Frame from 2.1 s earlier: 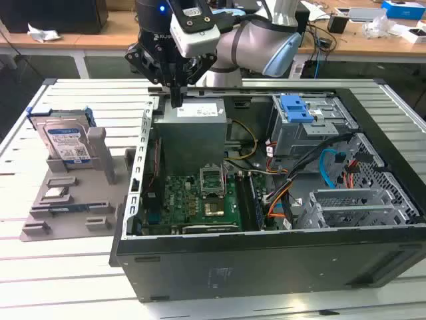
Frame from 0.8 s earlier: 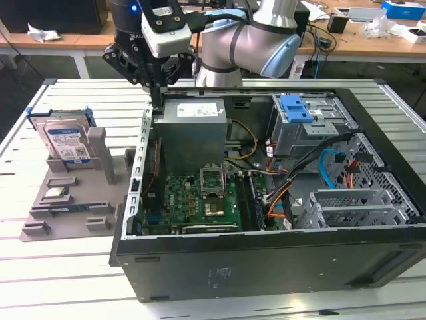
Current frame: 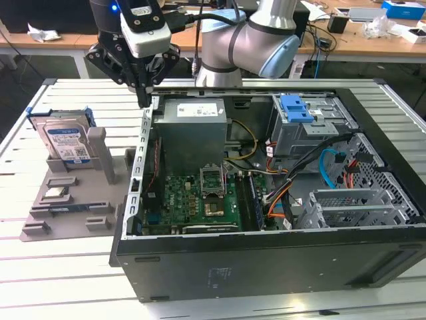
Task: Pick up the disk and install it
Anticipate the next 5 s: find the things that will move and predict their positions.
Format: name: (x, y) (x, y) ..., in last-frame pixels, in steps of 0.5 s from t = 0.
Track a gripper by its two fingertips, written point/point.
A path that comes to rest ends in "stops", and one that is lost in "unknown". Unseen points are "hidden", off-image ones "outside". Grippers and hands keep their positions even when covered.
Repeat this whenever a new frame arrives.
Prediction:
gripper: (144, 104)/(144, 104) (138, 104)/(138, 104) (134, 104)/(134, 104) (130, 104)/(129, 104) (125, 104)/(125, 104) (120, 104)/(120, 104) (115, 104)/(115, 104) (109, 104)/(109, 104) (100, 104)/(100, 104) (88, 104)/(87, 104) (73, 105)/(73, 105)

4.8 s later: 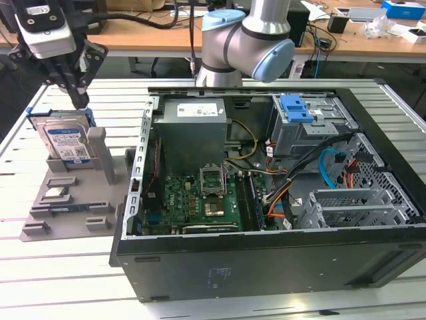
gripper: (80, 105)/(80, 105) (64, 105)/(64, 105) (50, 106)/(49, 106) (39, 106)/(39, 106) (30, 106)/(29, 106) (26, 105)/(25, 105) stops

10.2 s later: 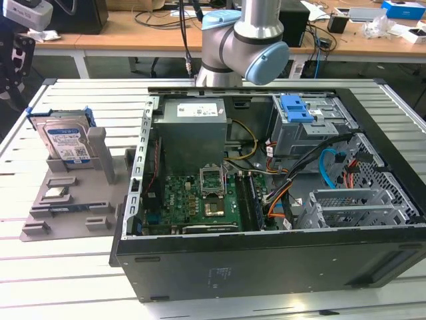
gripper: (19, 107)/(19, 108) (19, 108)/(19, 108) (19, 108)/(19, 108) (19, 108)/(19, 108) (19, 108)/(19, 108) (19, 108)/(19, 108) (19, 108)/(19, 108) (19, 108)/(19, 108) (20, 107)/(18, 109) (23, 102)/(14, 114) (25, 98)/(10, 116)

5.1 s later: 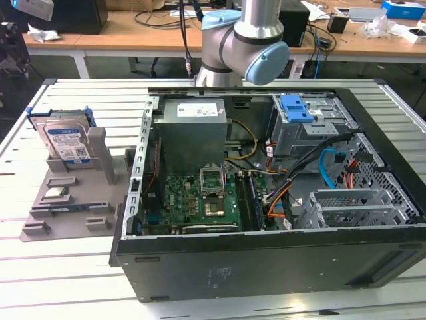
gripper: (25, 98)/(10, 116) (26, 95)/(9, 116) (31, 92)/(14, 112) (36, 91)/(21, 110) (40, 92)/(26, 110) (42, 93)/(29, 111) (43, 94)/(30, 112) (45, 95)/(31, 113) (46, 98)/(33, 116) (49, 102)/(36, 120) (50, 105)/(39, 123)

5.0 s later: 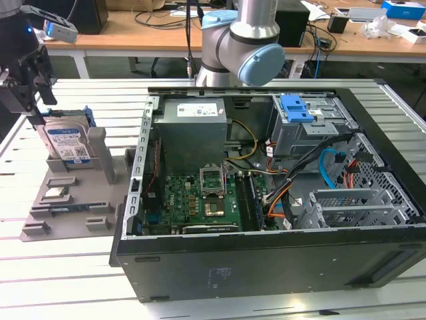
gripper: (50, 105)/(39, 123) (52, 110)/(42, 127) (55, 114)/(45, 131) (56, 114)/(46, 132) (56, 115)/(47, 132) (56, 116)/(47, 132) (55, 120)/(50, 130) stops

